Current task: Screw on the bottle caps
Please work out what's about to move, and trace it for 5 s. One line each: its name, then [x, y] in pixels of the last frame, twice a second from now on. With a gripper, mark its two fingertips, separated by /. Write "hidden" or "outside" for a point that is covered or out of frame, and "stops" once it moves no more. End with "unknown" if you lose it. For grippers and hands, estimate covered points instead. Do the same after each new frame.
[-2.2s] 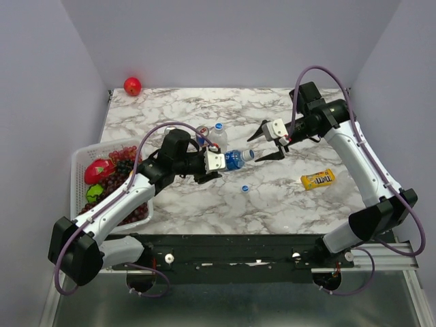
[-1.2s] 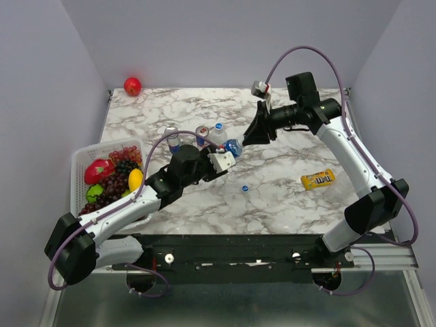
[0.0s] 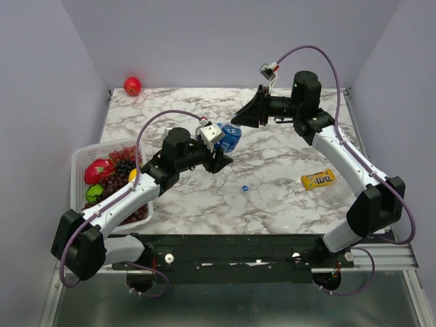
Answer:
blue-label water bottle: [228, 139] [233, 137] [250, 134] [252, 135] stops
robot's left gripper: [226, 149]/[234, 159] [231, 147]/[240, 156] [215, 144]/[228, 163] [216, 157]/[228, 175] [214, 161]/[225, 180] [214, 163]/[224, 182] [214, 164]/[225, 183] [215, 163]/[226, 182] [220, 158]/[230, 176] [224, 156]/[232, 175] [225, 157]/[233, 176]
robot's right gripper: [232, 120]/[234, 116] [234, 114]/[237, 112] [250, 115]/[254, 110] [251, 119]/[254, 114] [250, 120]/[253, 115] [249, 122]/[253, 116] [247, 125]/[255, 113] [255, 113]/[269, 98] [326, 135]/[350, 123] [346, 164]/[372, 156] [342, 163]/[364, 156]

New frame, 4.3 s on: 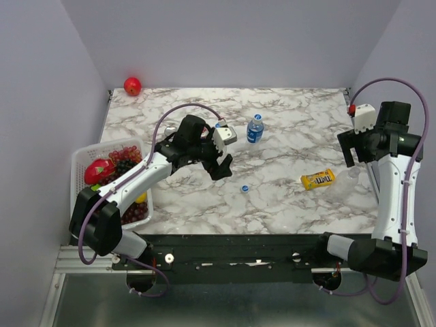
clear unlabeled plastic bottle: [342, 186] [342, 186] [342, 186] [342, 186] [323, 176] [280, 155] [264, 146] [257, 154] [253, 157] [251, 157] [212, 141]
robot's left gripper: [224, 155]/[233, 173] [224, 157]/[232, 176] [225, 157]/[233, 177] [225, 158]/[233, 177] [226, 160]/[233, 179] [251, 163]/[256, 184] [254, 160]/[261, 181] [238, 154]/[244, 177] [248, 158]/[254, 181] [251, 163]/[254, 176] [211, 143]/[218, 158]
robot's right gripper: [348, 160]/[373, 152] [342, 164]/[363, 157] [344, 172]/[363, 166] [346, 174]/[357, 170] [344, 163]/[351, 160] [293, 144]/[296, 137] [278, 140]/[281, 133] [275, 144]/[276, 137] [266, 148]/[266, 142] [263, 149]/[264, 141] [261, 151]/[266, 129]

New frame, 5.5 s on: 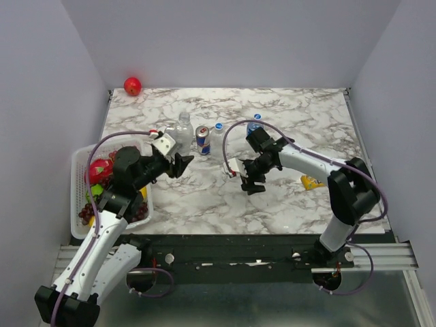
clear unlabeled plastic bottle: [181, 136] [174, 136] [172, 137] [186, 153] [206, 180] [215, 191] [215, 193] [214, 191] [212, 184] [211, 181] [213, 180]
blue bottle cap: hidden hidden hidden hidden [240, 170] [235, 180] [232, 183] [231, 180] [226, 170] hidden hidden
robot's left gripper: [184, 146]/[195, 156] [175, 144]/[186, 153] [174, 147]/[186, 156] [183, 155]/[193, 165] [211, 190]/[214, 203] [218, 192]/[220, 207] [219, 194]/[220, 208] [218, 191]/[221, 206] [211, 183]/[217, 195] [205, 182]/[212, 193] [208, 176]/[216, 187]
robot's right gripper: [248, 193]/[243, 177] [249, 193]/[243, 181] [246, 193]/[242, 185] [246, 192]/[244, 186] [246, 175]/[243, 167] [235, 185]/[231, 178] [234, 189]/[230, 181] [233, 188]/[229, 180] [225, 176]/[225, 169] [219, 169]/[223, 164] [214, 170]/[223, 156]

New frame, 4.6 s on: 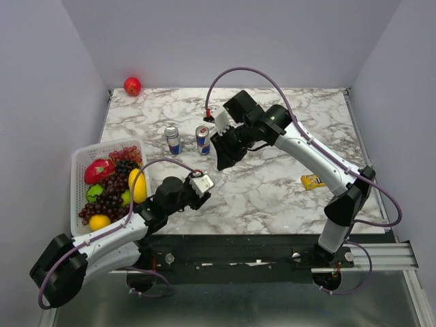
robot's left gripper: [205, 182]/[212, 193] [209, 174]/[217, 185] [216, 180]/[222, 193] [219, 185]/[223, 198] [219, 184]/[223, 198] [218, 184]/[223, 197] [214, 179]/[218, 192] [211, 178]/[217, 191] [200, 172]/[207, 183] [197, 172]/[205, 182] [201, 170]/[209, 181]
robot's right gripper: [219, 168]/[223, 164] [214, 170]/[224, 151] [242, 175]/[242, 147] [231, 179]/[222, 152] [233, 178]/[226, 161] [232, 174]/[228, 166] [233, 176]/[229, 169] [226, 169]/[226, 161] [221, 164]/[225, 160] [217, 161]/[223, 157] [219, 163]/[230, 145]

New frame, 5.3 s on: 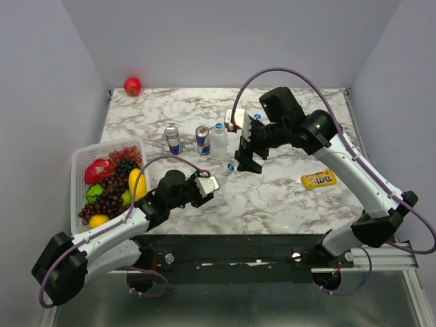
clear unlabeled plastic bottle: [217, 178] [218, 182] [217, 178] [215, 171] [217, 175] [216, 172] [212, 164] [214, 172] [215, 171] [212, 167] [213, 174]
blue bottle cap: [230, 167] [232, 173] hidden [225, 153] [229, 160] hidden [219, 145] [226, 157] hidden hidden [233, 172]
robot's left gripper: [209, 180]/[215, 193] [215, 187]/[220, 200] [216, 185]/[221, 198] [216, 179]/[222, 190] [217, 183]/[222, 196] [218, 183]/[223, 195] [214, 171]/[220, 182] [216, 180]/[220, 193] [217, 179]/[221, 192] [215, 175]/[220, 187] [212, 175]/[215, 189]
robot's right gripper: [237, 168]/[240, 142] [235, 187]/[225, 160] [238, 191]/[227, 165] [250, 194]/[243, 169] [235, 176]/[228, 146] [233, 185]/[223, 158] [242, 195]/[238, 168] [233, 174]/[229, 145] [231, 180]/[222, 152] [230, 179]/[223, 150] [238, 177]/[234, 149]

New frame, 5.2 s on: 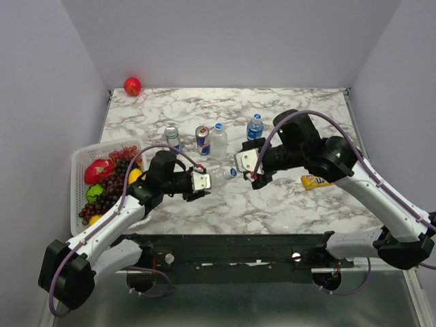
clear unlabeled plastic bottle: [214, 178] [215, 176] [212, 164] [208, 151] [209, 150] [211, 152] [215, 149] [220, 139] [219, 138] [233, 135] [277, 123]
blue bottle cap: [233, 172] hidden hidden hidden hidden [217, 132] [219, 128] [220, 118] [220, 117] [237, 113] [286, 103]
robot's left gripper: [210, 178]/[211, 192] [210, 176]/[212, 190] [211, 177]/[212, 191] [195, 154]/[203, 166] [198, 153]/[207, 164] [218, 160]/[224, 172] [222, 159]/[227, 172] [222, 147]/[234, 154] [215, 145]/[227, 151] [207, 143]/[227, 157] [202, 153]/[219, 170]
robot's right gripper: [244, 176]/[238, 153] [239, 183]/[231, 165] [232, 178]/[228, 170] [217, 151]/[219, 144] [219, 148]/[224, 131] [218, 143]/[218, 123] [214, 134]/[214, 129] [216, 121]/[219, 116] [212, 117]/[216, 113] [234, 111]/[239, 107] [287, 107]/[293, 104]

